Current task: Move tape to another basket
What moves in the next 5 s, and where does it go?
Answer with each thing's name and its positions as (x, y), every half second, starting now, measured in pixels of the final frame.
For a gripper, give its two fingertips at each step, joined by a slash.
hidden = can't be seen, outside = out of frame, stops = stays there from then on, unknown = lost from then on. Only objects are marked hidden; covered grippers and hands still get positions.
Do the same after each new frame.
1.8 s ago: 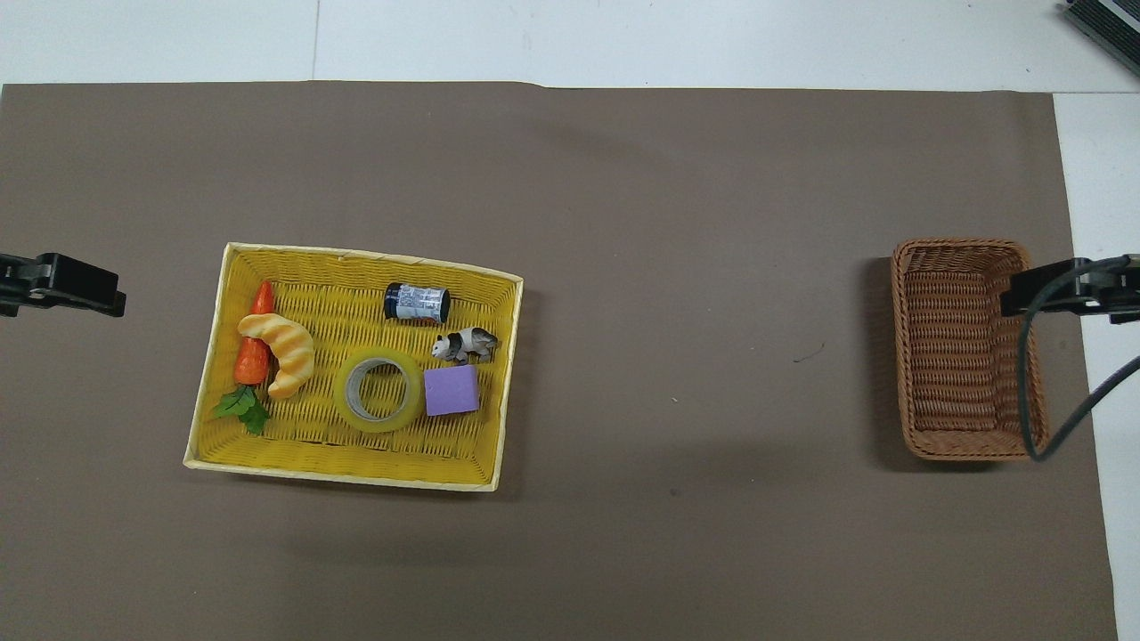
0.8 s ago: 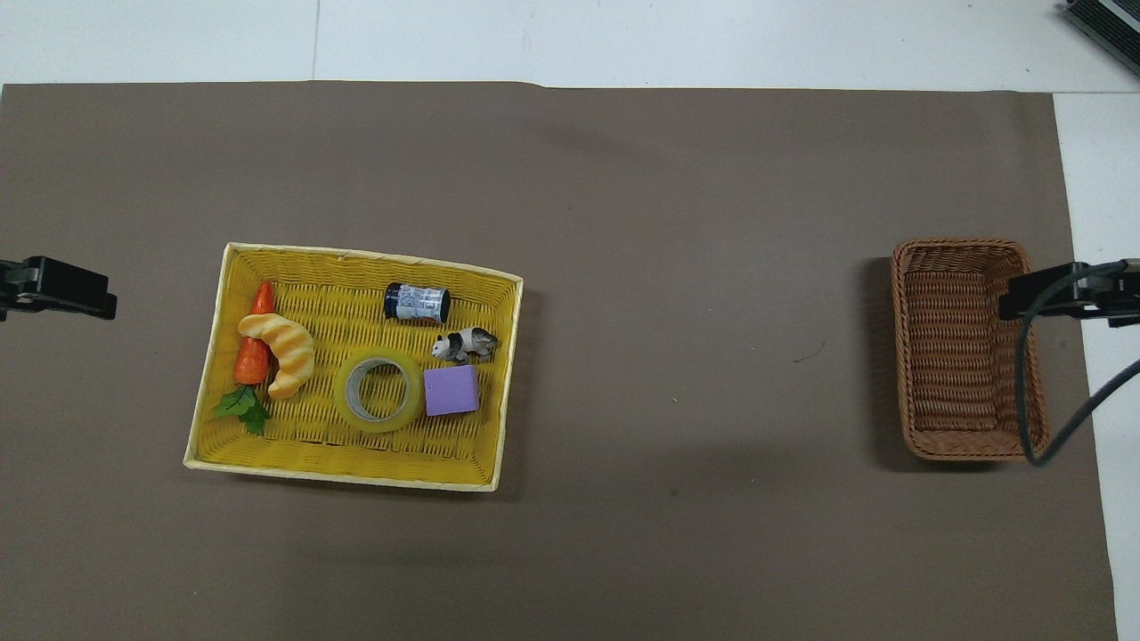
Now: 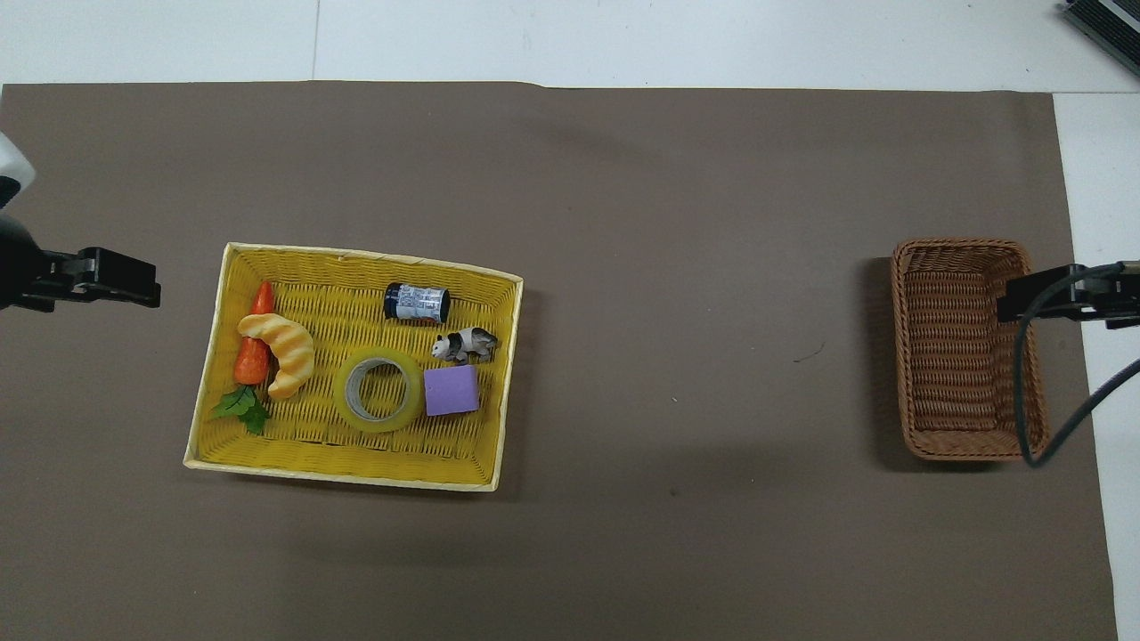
yellow tape roll: (379, 390) (379, 390) (379, 390) (379, 390) (383, 394) (375, 381) (359, 367) (336, 333) (398, 322) (589, 335) (678, 343)
robot's left gripper: (167, 292)/(67, 298) (241, 289)/(149, 302) (312, 320)/(234, 339) (383, 373)/(318, 395) (371, 401)/(341, 411) (353, 394)/(337, 400) (283, 360)/(265, 366) (269, 338)/(249, 344) (454, 324)/(436, 330) (613, 345)/(596, 351) (659, 357)/(643, 367)
robot's right gripper: (1108, 316)/(1005, 310) (1107, 317)/(1005, 310) (1107, 318)/(1004, 311) (1107, 319)/(1005, 312) (1108, 319)/(1006, 312) (1110, 320)/(1007, 313) (1070, 323)/(974, 316) (931, 319)/(842, 322) (808, 336)/(733, 324) (755, 326)/(691, 304) (773, 340)/(711, 329)

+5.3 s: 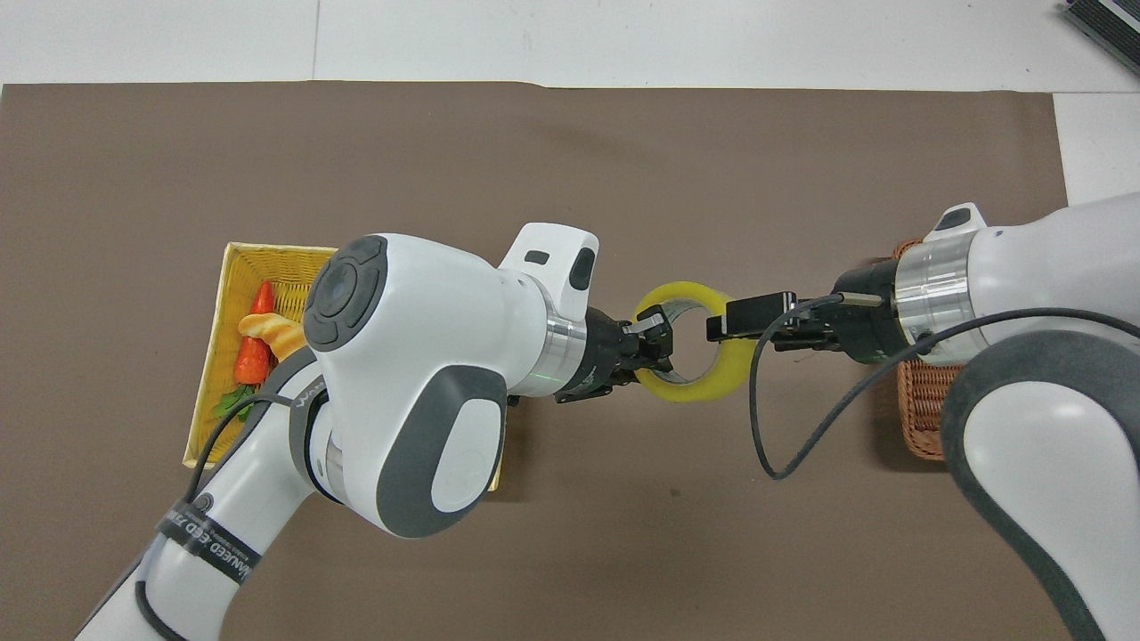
yellow tape roll: (691, 342) (704, 328) (723, 319) (801, 295) (959, 278) (969, 285) (972, 303) (965, 320) (964, 328) stops
robot's left gripper: (672, 356)/(657, 368) (687, 328)/(657, 358) (619, 254)/(569, 324) (436, 198)/(383, 266) (307, 217)/(230, 252) (163, 259)/(72, 258) (137, 274)/(38, 269) stops
robot's right gripper: (758, 341)/(711, 335) (753, 342)/(717, 337) (768, 335)/(732, 327) (875, 308)/(844, 297) (1007, 301)/(983, 289) (1009, 306)/(988, 296) (1005, 329)/(986, 321) (995, 340)/(976, 333) (1010, 342)/(977, 329) (1063, 275)/(1004, 276) (1018, 263)/(941, 253)

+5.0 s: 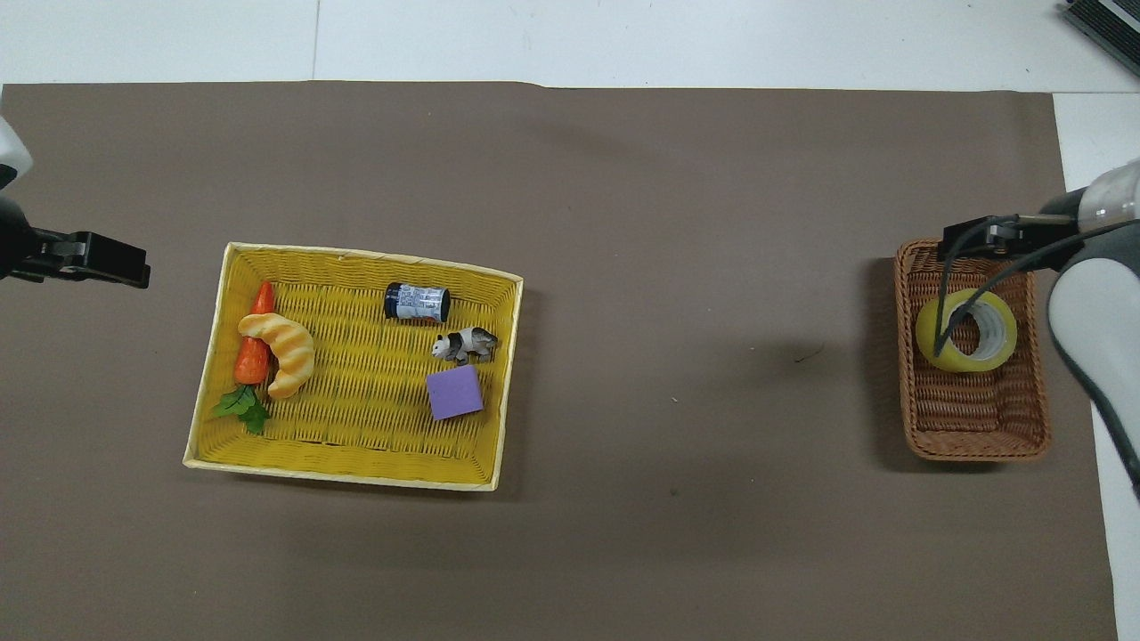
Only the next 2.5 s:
robot's right gripper: (1018, 263)/(941, 253) (959, 289)/(872, 272) (1116, 315)/(1008, 286) (1090, 331)/(985, 306) (1084, 356)/(978, 338) (1077, 356)/(973, 350)

